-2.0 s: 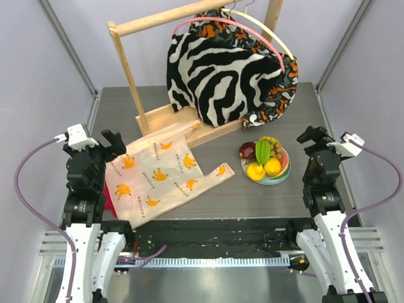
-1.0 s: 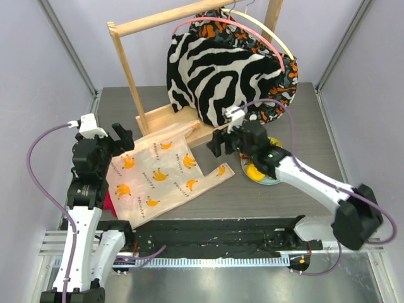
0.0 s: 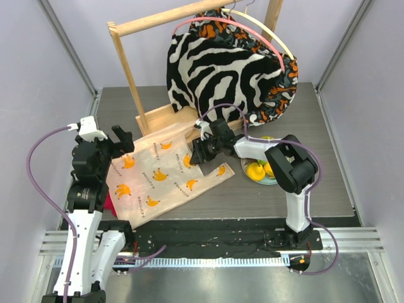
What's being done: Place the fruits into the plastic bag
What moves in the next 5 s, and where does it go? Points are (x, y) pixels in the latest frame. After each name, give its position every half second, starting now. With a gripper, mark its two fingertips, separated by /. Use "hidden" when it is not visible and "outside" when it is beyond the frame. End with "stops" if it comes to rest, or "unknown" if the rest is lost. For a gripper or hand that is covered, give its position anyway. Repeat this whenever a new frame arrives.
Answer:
banana-print plastic bag: (158, 175) (162, 174) (164, 171) (167, 174) (169, 175) (171, 175) stops
robot's left gripper: (106, 137)/(130, 132) (110, 137)/(133, 133) (157, 139)/(177, 140) (179, 146)/(197, 145) (186, 150)/(200, 149) (199, 151)/(199, 151) (187, 145)/(187, 145) (195, 155)/(207, 157) (198, 150)/(214, 153) (196, 154)/(202, 155) (197, 152)/(197, 152)
robot's right gripper: (191, 163)/(196, 160) (194, 163)/(194, 163) (195, 144)/(195, 144) (198, 165)/(198, 165) (199, 163)/(199, 163) (202, 163)/(202, 163) (203, 168)/(212, 162) (222, 162)/(234, 159) (233, 153)/(246, 152) (236, 156)/(249, 155) (233, 156)/(245, 155)

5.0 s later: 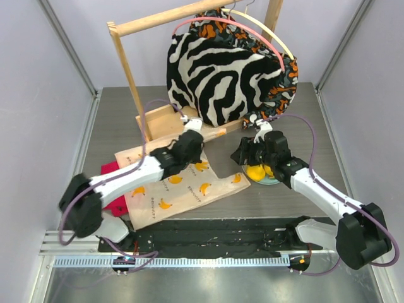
banana-print plastic bag: (174, 176) (167, 175) (170, 176) (175, 173) (194, 155) (192, 156) (192, 156) (192, 156) (190, 156) (186, 156) (186, 158)
robot's left gripper: (196, 151)/(197, 151) (181, 151)/(181, 151) (175, 154)/(176, 154) (173, 152)/(173, 152) (155, 141)/(170, 147) (159, 109)/(180, 125) (187, 95)/(204, 118) (198, 107)/(208, 122) (185, 110)/(185, 110) (167, 120)/(167, 120) (167, 119)/(167, 119)
robot's right gripper: (232, 156)/(244, 154) (211, 160)/(222, 156) (195, 159)/(204, 153) (201, 151)/(201, 151) (227, 132)/(227, 132) (205, 138)/(205, 138) (203, 132)/(203, 132) (204, 135)/(204, 135) (203, 131)/(213, 125) (239, 110)/(259, 107) (255, 145)/(274, 147)

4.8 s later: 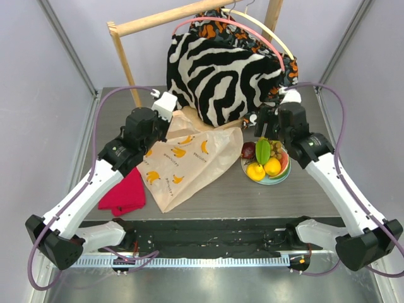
banana-print plastic bag: (186, 157) (186, 158) (186, 158) (186, 158) (186, 158) (186, 158) (186, 158) (184, 153) (183, 149) stops
dark red apple: (247, 150) (247, 150) (247, 150) (247, 150) (247, 150) (247, 149) (240, 141) (236, 138) stops
robot's left gripper: (166, 120)/(166, 120) (170, 120)/(170, 120) (171, 120)/(171, 120) (172, 121)/(172, 121) (172, 121)/(172, 121) (172, 121)/(172, 121) (172, 121)/(172, 121) (153, 116)/(153, 116) (142, 111)/(142, 111) (145, 112)/(145, 112) (146, 112)/(146, 112)
robot's right gripper: (256, 126)/(276, 127) (253, 150)/(272, 153) (255, 150)/(273, 154) (256, 152)/(273, 157) (256, 152)/(271, 157) (257, 153)/(270, 157) (260, 154)/(268, 156) (258, 150)/(270, 153) (251, 140)/(270, 144) (249, 147)/(269, 150) (251, 145)/(269, 146)

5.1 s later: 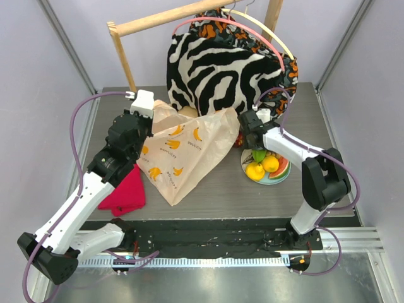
banana-print plastic bag: (184, 148) (184, 148) (183, 149) (182, 151) (181, 151) (181, 150) (179, 157) (176, 161) (177, 161) (180, 160) (182, 160)
green starfruit: (259, 150) (259, 150) (246, 141) (212, 130) (180, 128) (174, 121) (174, 135) hidden hidden hidden hidden
robot's left gripper: (146, 112)/(146, 112) (147, 112)/(147, 112) (151, 112)/(151, 112) (154, 113)/(154, 113) (157, 114)/(157, 114) (158, 114)/(159, 114) (159, 114)/(159, 114) (159, 116)/(159, 116) stops
robot's right gripper: (253, 147)/(270, 148) (256, 147)/(270, 147) (259, 134)/(274, 136) (226, 117)/(241, 116) (173, 128)/(184, 122) (166, 112)/(178, 105) (169, 143)/(180, 136) (180, 162)/(191, 158) (179, 155)/(195, 149) (182, 138)/(198, 134) (204, 127)/(221, 125)

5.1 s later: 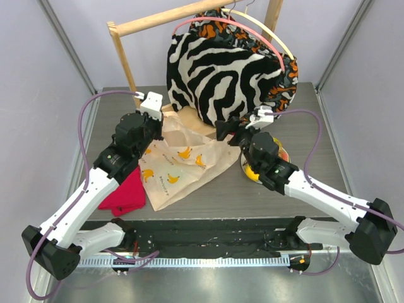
dark red apple: (237, 138) (237, 138) (237, 138) (237, 138) (237, 138) (238, 137) (246, 133) (192, 133) (179, 130) (175, 132) (172, 143)
robot's right gripper: (217, 121)/(235, 122) (248, 120)/(267, 126) (238, 128)/(256, 132) (230, 129)/(247, 133) (230, 135)/(243, 137) (232, 132)/(246, 135) (243, 120)/(258, 124) (184, 126)/(195, 119) (170, 128)/(181, 122) (164, 133)/(177, 127) (168, 151)/(181, 146)

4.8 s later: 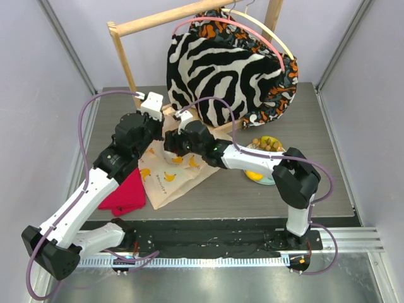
yellow pear-shaped fruit: (255, 172) (255, 172) hidden hidden hidden (255, 172) (255, 172) (255, 172) (255, 171) (249, 172) (244, 160)
robot's right gripper: (163, 149)/(175, 143) (171, 153)/(185, 148) (169, 152)/(185, 146) (173, 144)/(189, 137) (196, 131)/(215, 125) (245, 140)/(262, 141) (252, 161)/(265, 161) (254, 163)/(264, 163) (258, 162)/(262, 162) (259, 162)/(259, 162) (260, 155)/(260, 155)

